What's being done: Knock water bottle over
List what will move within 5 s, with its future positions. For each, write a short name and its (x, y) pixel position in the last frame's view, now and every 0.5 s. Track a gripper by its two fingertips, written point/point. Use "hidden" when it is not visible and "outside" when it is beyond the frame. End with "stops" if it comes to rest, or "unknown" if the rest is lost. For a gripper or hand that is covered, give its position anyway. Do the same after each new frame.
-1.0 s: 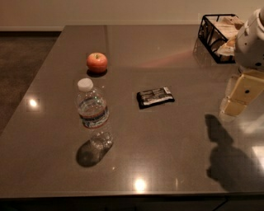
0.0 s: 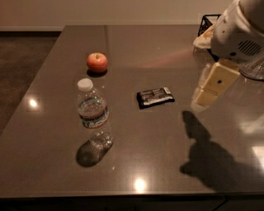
clear plastic water bottle: (94, 115) (94, 115) (94, 115) (94, 115) (94, 115) (94, 115) (94, 115) (95, 113) (98, 106) (114, 104) (130, 101)
robot gripper: (197, 109)/(194, 43) (167, 117)/(166, 51) (137, 124)/(138, 59) (114, 130)/(116, 65) (106, 134)/(109, 69) (98, 138)/(101, 72) (89, 134)/(93, 81) (84, 121)/(90, 91) (87, 113)/(92, 88) (102, 111)/(106, 90) (118, 110)/(120, 91)

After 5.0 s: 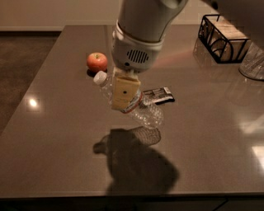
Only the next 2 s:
clear plastic water bottle: (130, 101) (134, 103) (131, 108) (128, 113) (126, 115)
robot gripper: (118, 110)/(120, 91) (123, 112)/(123, 94) (120, 118)/(121, 100) (116, 124)/(117, 106) (112, 129)/(113, 110)

